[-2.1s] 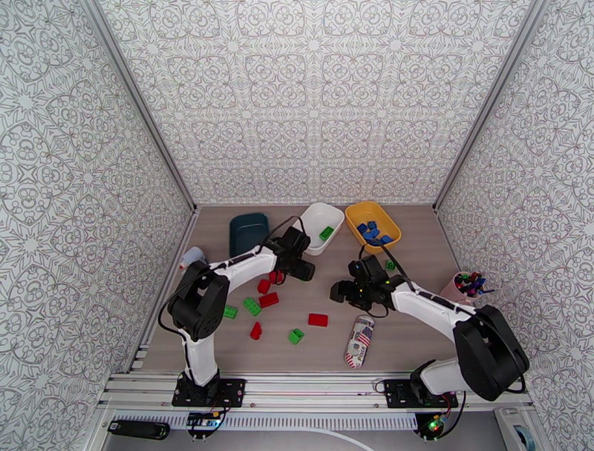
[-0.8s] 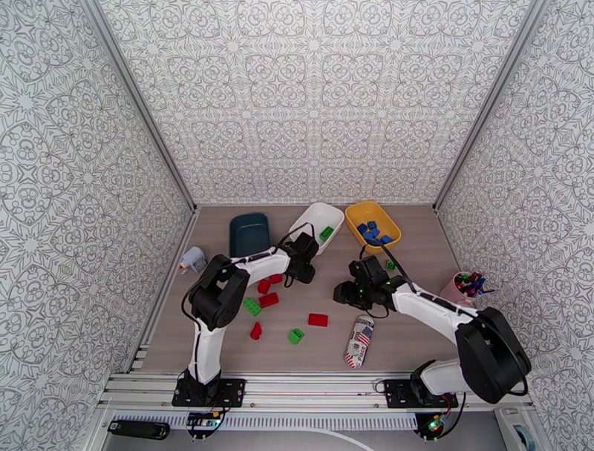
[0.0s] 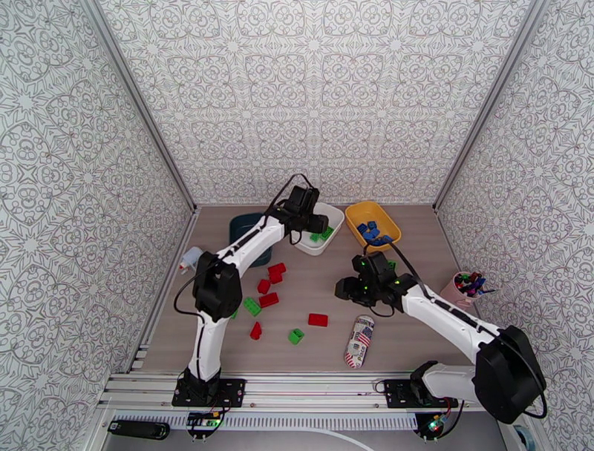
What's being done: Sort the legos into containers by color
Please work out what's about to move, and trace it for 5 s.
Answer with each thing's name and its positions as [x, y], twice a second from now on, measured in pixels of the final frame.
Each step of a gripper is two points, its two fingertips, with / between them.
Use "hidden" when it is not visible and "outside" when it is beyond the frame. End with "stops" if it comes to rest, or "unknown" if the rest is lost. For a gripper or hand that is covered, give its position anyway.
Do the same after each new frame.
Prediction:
small green lego brick: [316, 237] [307, 232] [305, 231] [305, 231] [305, 231] [305, 231] [305, 231] hidden hidden [305, 229] [305, 229]
small green lego brick: [296, 336] [296, 336] hidden hidden hidden hidden hidden hidden [300, 239] stops
left gripper: [321, 235]/[323, 223] [311, 264]/[313, 251] [306, 291]/[309, 277] [303, 317]/[306, 303] [300, 343]/[304, 328] [296, 339]/[300, 329] [297, 303]/[300, 294] [310, 238]/[310, 227] [313, 248]/[313, 234] [301, 282]/[299, 268] [291, 306]/[287, 292]
right gripper: [338, 298]/[340, 285] [337, 299]/[339, 286] [337, 299]/[339, 286] [336, 300]/[338, 287] [336, 301]/[338, 288] [336, 300]/[338, 288] [336, 294]/[338, 281] [350, 271]/[354, 259] [379, 272]/[386, 261] [383, 275]/[389, 263] [384, 269]/[389, 259]

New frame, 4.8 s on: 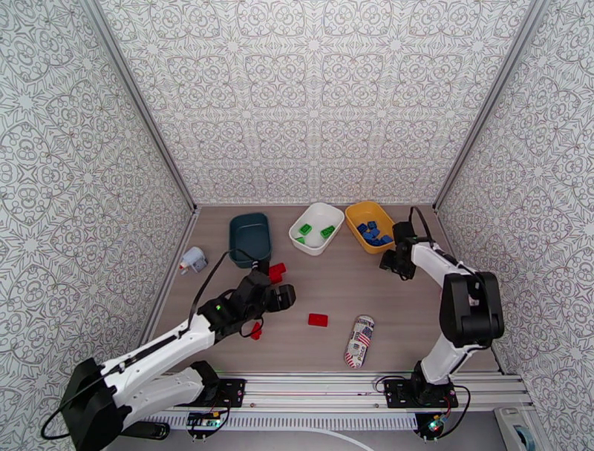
small green lego brick: hidden [391, 265] hidden hidden [309, 235] [308, 238] [307, 238] hidden hidden [307, 238] [307, 238]
long green lego brick: hidden hidden hidden [226, 312] [226, 312] [226, 312] [226, 312] [227, 312] [228, 311] [229, 309] [245, 283]
left gripper: [292, 305]/[289, 291] [289, 305]/[285, 291] [288, 299]/[283, 285] [271, 288]/[265, 275] [253, 288]/[246, 276] [241, 300]/[231, 288] [234, 306]/[225, 294] [232, 309]/[223, 297] [230, 311]/[226, 300] [227, 312]/[229, 302] [240, 286]/[245, 277]
right gripper: [383, 270]/[389, 259] [386, 268]/[390, 259] [388, 265]/[392, 257] [356, 257]/[360, 248] [324, 241]/[326, 230] [312, 233]/[314, 221] [306, 246]/[307, 233] [297, 278]/[294, 265] [301, 281]/[299, 267] [306, 284]/[304, 270] [317, 283]/[316, 269]

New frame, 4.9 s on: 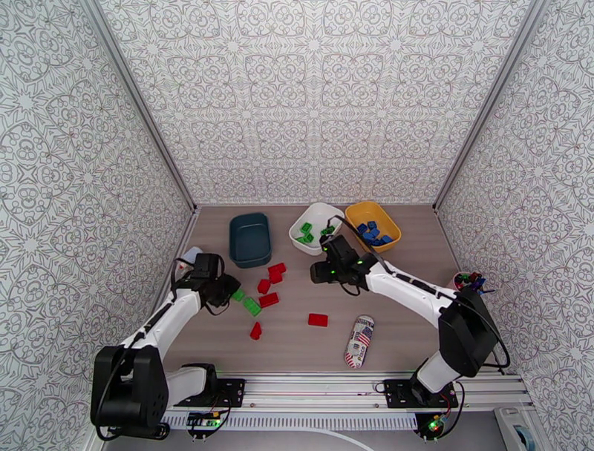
long green lego brick: [236, 293] [280, 244] [307, 243] [315, 243] stops
long green lego brick: [251, 306] [251, 306] [251, 306] [251, 306] [251, 306] [251, 306] [251, 306] [253, 302] [249, 303] [240, 309] hidden
left gripper: [231, 296]/[236, 287] [276, 247]/[280, 238] [302, 226]/[298, 215] [295, 222]/[288, 210] [259, 251]/[252, 239] [249, 292]/[242, 280] [255, 308]/[249, 297] [258, 305]/[251, 297] [255, 304]/[247, 298] [246, 308]/[239, 302] [254, 300]/[247, 293]
right gripper: [314, 283]/[313, 269] [330, 284]/[330, 270] [336, 287]/[336, 273] [336, 288]/[337, 274] [328, 287]/[329, 273] [315, 289]/[315, 275] [311, 291]/[310, 277] [312, 291]/[311, 277] [312, 291]/[311, 277] [312, 291]/[311, 277] [317, 288]/[317, 274]

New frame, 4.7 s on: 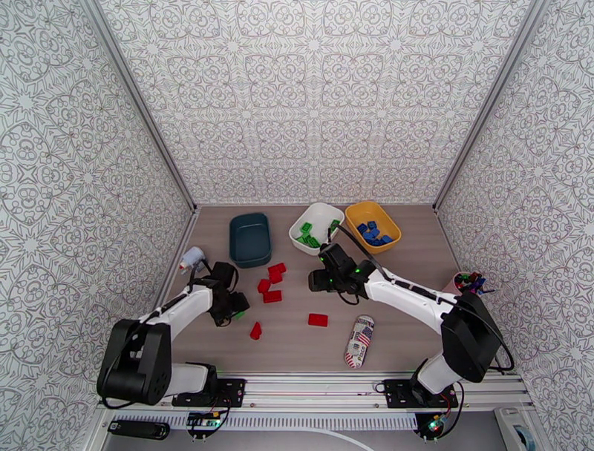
long green lego brick: [236, 311] hidden hidden hidden [325, 230] stops
small red lego brick: [256, 330] [256, 330] [256, 330] [256, 330] [256, 330] [256, 330] [256, 330] hidden hidden hidden [247, 294]
left gripper: [243, 310]/[236, 303] [260, 294]/[254, 287] [278, 278]/[273, 270] [315, 239]/[311, 231] [318, 236]/[314, 224] [299, 262]/[296, 248] [275, 311]/[273, 297] [263, 340]/[262, 325] [259, 338]/[258, 325] [259, 335]/[257, 327] [250, 298]/[246, 289]
right gripper: [312, 291]/[311, 277] [321, 286]/[321, 272] [330, 281]/[330, 267] [348, 278]/[351, 264] [347, 281]/[350, 268] [338, 287]/[340, 273] [319, 304]/[320, 290] [310, 319]/[308, 305] [309, 319]/[307, 305] [309, 319]/[307, 305] [299, 309]/[298, 295]

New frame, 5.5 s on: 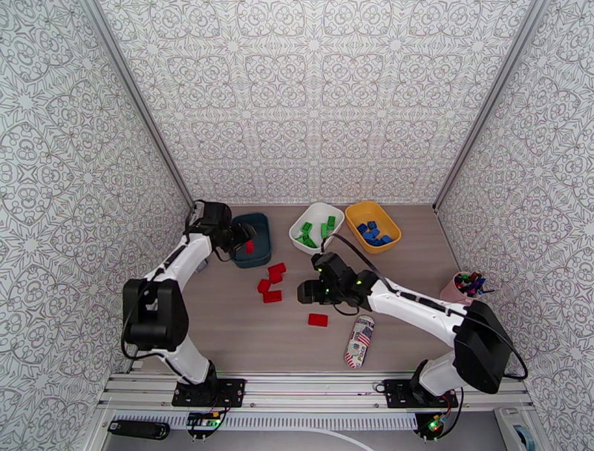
small red lego brick: [249, 246] [257, 247] [254, 245] [254, 245] [254, 245] [254, 245] [255, 245] [255, 246] [256, 244] [258, 240] [259, 238]
long red lego brick: [317, 320] [317, 320] [317, 320] [316, 320] [311, 326] [298, 309] [279, 279] [260, 248] [249, 240] [244, 246] [241, 249]
left gripper: [254, 241]/[248, 229] [259, 249]/[252, 236] [275, 282]/[271, 269] [274, 299]/[270, 286] [268, 297]/[263, 284] [261, 294]/[255, 281] [253, 290]/[246, 278] [245, 286]/[237, 275] [249, 285]/[242, 274] [261, 288]/[256, 275] [268, 288]/[266, 276]
right gripper: [301, 303]/[300, 290] [307, 305]/[306, 292] [311, 315]/[309, 302] [308, 324]/[306, 311] [305, 331]/[302, 321] [296, 316]/[293, 306] [282, 285]/[281, 273] [268, 254]/[269, 241] [272, 252]/[273, 239] [288, 269]/[288, 256] [313, 299]/[312, 285]

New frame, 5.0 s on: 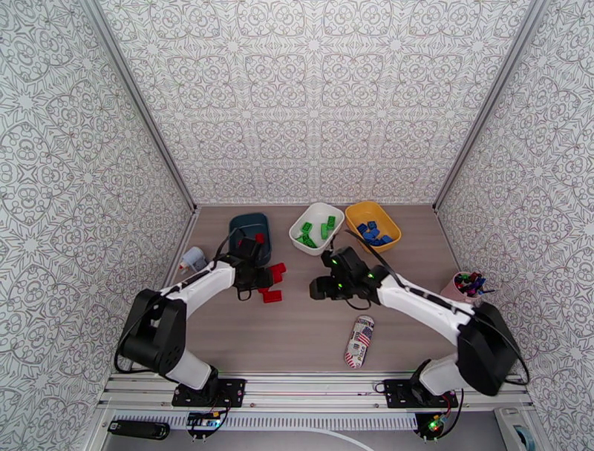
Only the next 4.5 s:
small red lego brick: [264, 287] [264, 287] [264, 287] [257, 276] [250, 263] [252, 252] [262, 247] stops
left gripper: [268, 288]/[266, 276] [267, 290]/[266, 279] [265, 290]/[265, 282] [260, 278]/[257, 270] [251, 257]/[246, 246] [249, 251]/[245, 239] [262, 275]/[260, 262] [280, 305]/[280, 291] [276, 317]/[278, 304] [277, 300]/[279, 289]
right gripper: [313, 299]/[312, 285] [324, 310]/[324, 296] [323, 309]/[323, 295] [308, 305]/[307, 291] [299, 302]/[299, 288] [296, 302]/[295, 288] [303, 306]/[302, 292] [312, 310]/[312, 296] stops

